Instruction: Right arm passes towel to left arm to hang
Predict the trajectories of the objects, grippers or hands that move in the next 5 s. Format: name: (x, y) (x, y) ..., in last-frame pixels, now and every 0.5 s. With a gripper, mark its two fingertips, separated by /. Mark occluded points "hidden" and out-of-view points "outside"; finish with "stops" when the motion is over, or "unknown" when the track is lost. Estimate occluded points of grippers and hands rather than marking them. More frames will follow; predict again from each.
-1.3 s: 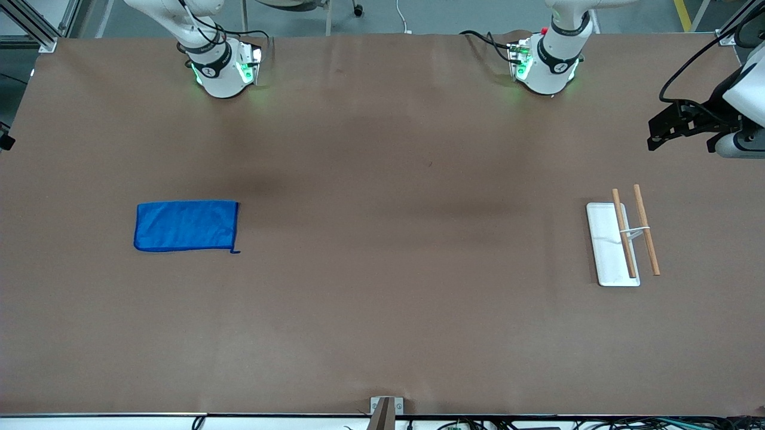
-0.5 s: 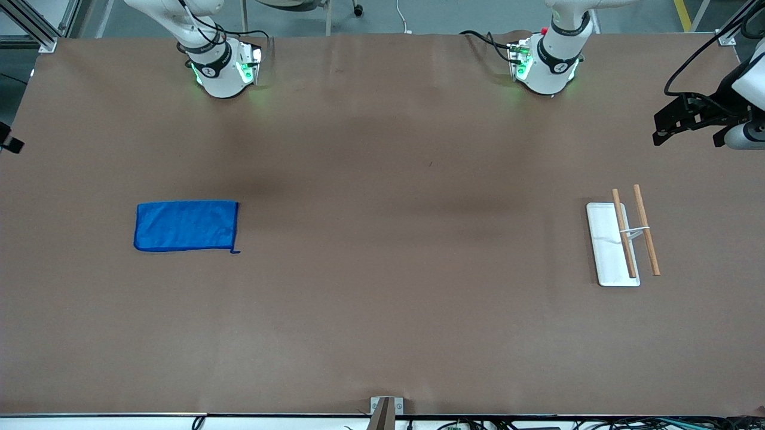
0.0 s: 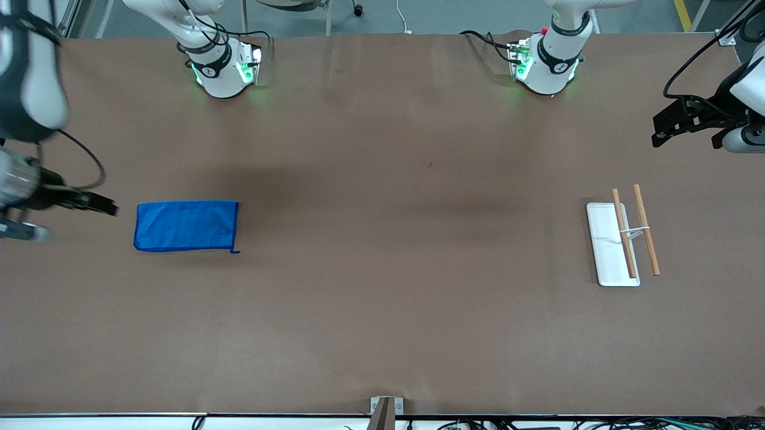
blue towel: (186, 226) (186, 226) (186, 226) (186, 226) (186, 226) (187, 227) (187, 228) (177, 219) (227, 212) (323, 205) (391, 170)
robot's left gripper: (655, 144)/(710, 145) (659, 146)/(713, 146) (656, 150)/(709, 151) (654, 152)/(707, 153) (641, 165)/(693, 167) (638, 170)/(689, 173) (636, 171)/(686, 173) (629, 170)/(676, 173) (598, 175)/(624, 184) (556, 187)/(561, 206) (518, 191)/(510, 212)
robot's right gripper: (75, 205)/(113, 211) (134, 222)/(167, 224) (157, 226)/(187, 226) (162, 225)/(190, 225) (166, 224)/(191, 225) (171, 226)/(187, 226) (177, 225)/(179, 225) (153, 211)/(155, 211) (212, 206)/(214, 206) (310, 198)/(311, 198) (400, 158)/(400, 157)

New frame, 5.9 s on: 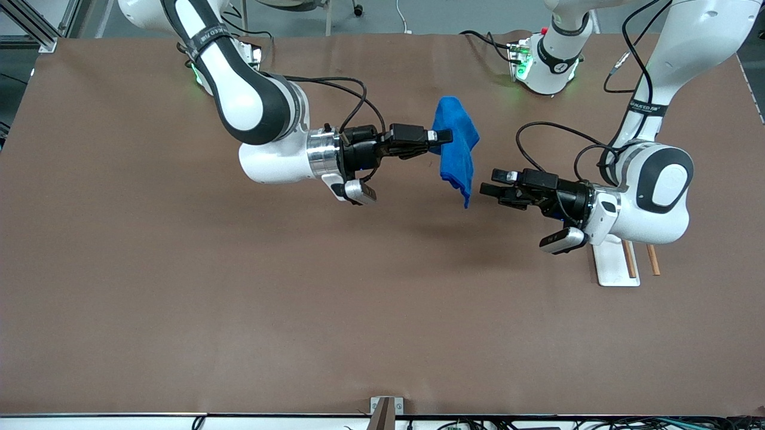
blue towel: (457, 146) (457, 145) (462, 143) (467, 144) (471, 146) (488, 157) (514, 180) (539, 202) (547, 201) (576, 205) (609, 212)
robot's left gripper: (493, 175)/(481, 187) (489, 169)/(478, 180) (481, 162)/(472, 172) (478, 160)/(469, 169) (480, 161)/(476, 165) (487, 163)/(486, 164) (504, 169)/(503, 170) (538, 180)/(537, 180) (562, 187)/(562, 187) (602, 195)/(602, 195) (635, 197)/(636, 196)
robot's right gripper: (454, 136)/(454, 135) (455, 136)/(455, 135) (465, 131)/(465, 130) (466, 133)/(466, 132) (466, 133)/(466, 132) (465, 139)/(465, 135) (415, 184)/(422, 176) (321, 238)/(335, 233) (211, 245)/(229, 242) (99, 230)/(136, 229) (13, 180)/(56, 186)

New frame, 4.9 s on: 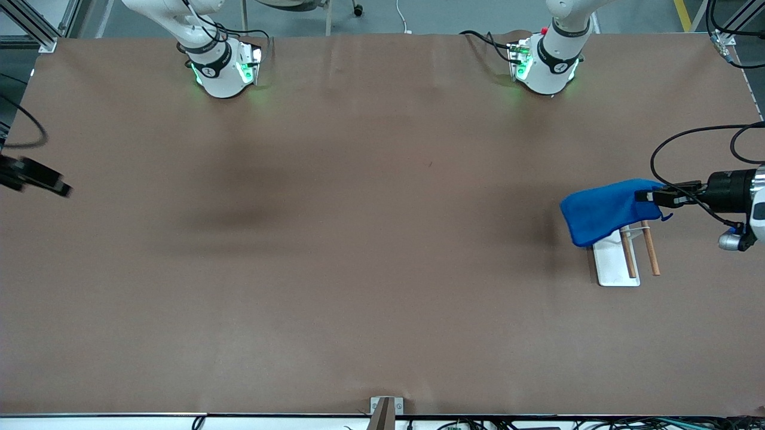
blue towel: (607, 210) (622, 222) (632, 224) (638, 224) (642, 224) (646, 224) (649, 222) (650, 220) (623, 222) stops
robot's left gripper: (635, 196)/(636, 196) (650, 209)/(651, 208) (666, 210)/(667, 209) (675, 209)/(676, 208) (678, 214)/(679, 214) (688, 215)/(689, 215) (698, 214)/(699, 214) (701, 217)/(705, 216) (717, 225)/(741, 222) (720, 223)/(757, 217) (678, 210)/(723, 203)
robot's right gripper: (26, 188)/(69, 193) outside/(24, 165) outside/(9, 149) stops

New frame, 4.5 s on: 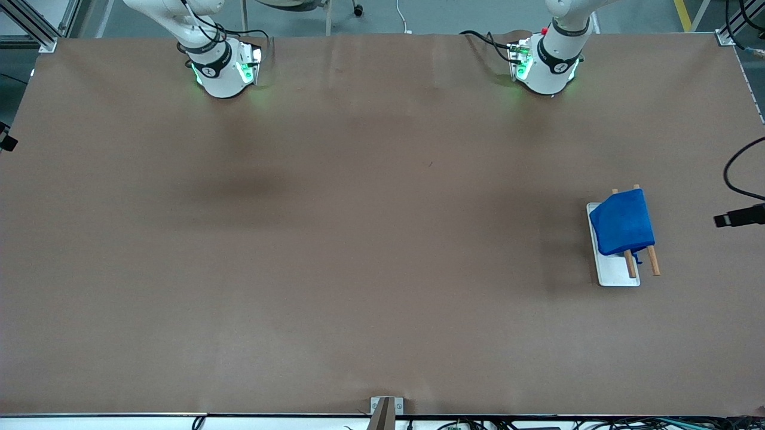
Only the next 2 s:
robot's left gripper: (717, 222)/(755, 216) (678, 209)/(722, 203) (630, 177)/(679, 176) (619, 138)/(669, 138) (644, 131)/(697, 134)

